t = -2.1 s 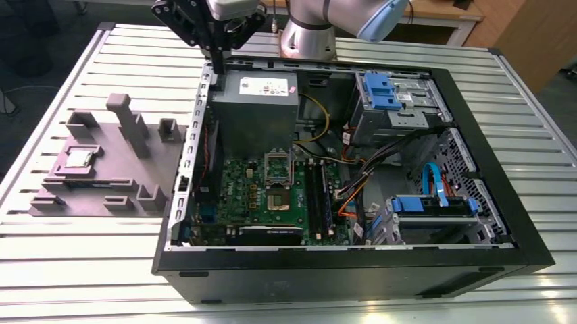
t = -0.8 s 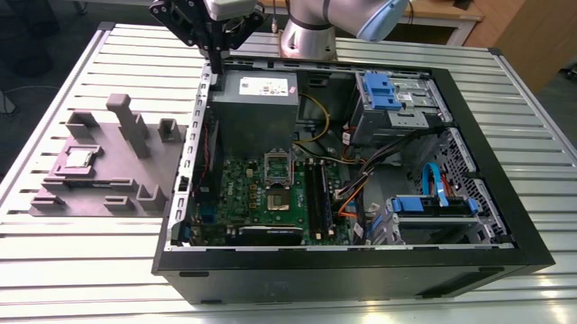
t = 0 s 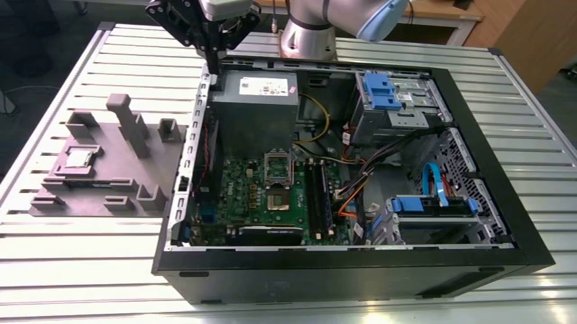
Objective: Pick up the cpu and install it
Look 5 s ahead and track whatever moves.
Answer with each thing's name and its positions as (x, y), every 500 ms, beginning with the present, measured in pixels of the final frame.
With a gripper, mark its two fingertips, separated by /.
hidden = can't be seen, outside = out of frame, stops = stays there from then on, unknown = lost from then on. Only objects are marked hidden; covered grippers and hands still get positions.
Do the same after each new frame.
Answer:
gripper: (216, 71)/(216, 71) (215, 71)/(215, 71) (214, 71)/(214, 71) (213, 71)/(213, 71) (213, 71)/(212, 71) (210, 71)/(210, 71) (208, 71)/(207, 71) stops

